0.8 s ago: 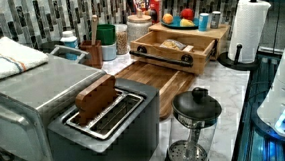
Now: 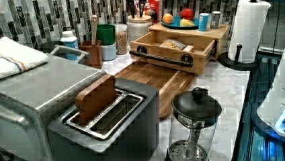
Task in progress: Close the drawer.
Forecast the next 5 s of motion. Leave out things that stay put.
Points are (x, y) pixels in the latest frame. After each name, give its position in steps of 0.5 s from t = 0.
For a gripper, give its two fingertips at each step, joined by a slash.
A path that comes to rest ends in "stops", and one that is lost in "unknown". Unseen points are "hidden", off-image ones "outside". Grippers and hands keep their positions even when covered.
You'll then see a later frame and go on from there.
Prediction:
wooden drawer with black handle: (172, 51) (172, 51) (172, 51) (172, 51) (173, 50) (174, 49) (175, 48) (178, 46) (180, 43) (185, 40) (186, 39)
black robot gripper: (133, 18)/(141, 16) (127, 36)/(140, 33) (127, 52)/(140, 48) (138, 65)/(142, 62) (145, 66)/(147, 64) (152, 64)/(154, 62) (159, 63)/(160, 61) (160, 62)/(162, 60) (165, 57)/(166, 55) (171, 52)/(172, 50) (172, 50)/(173, 49)

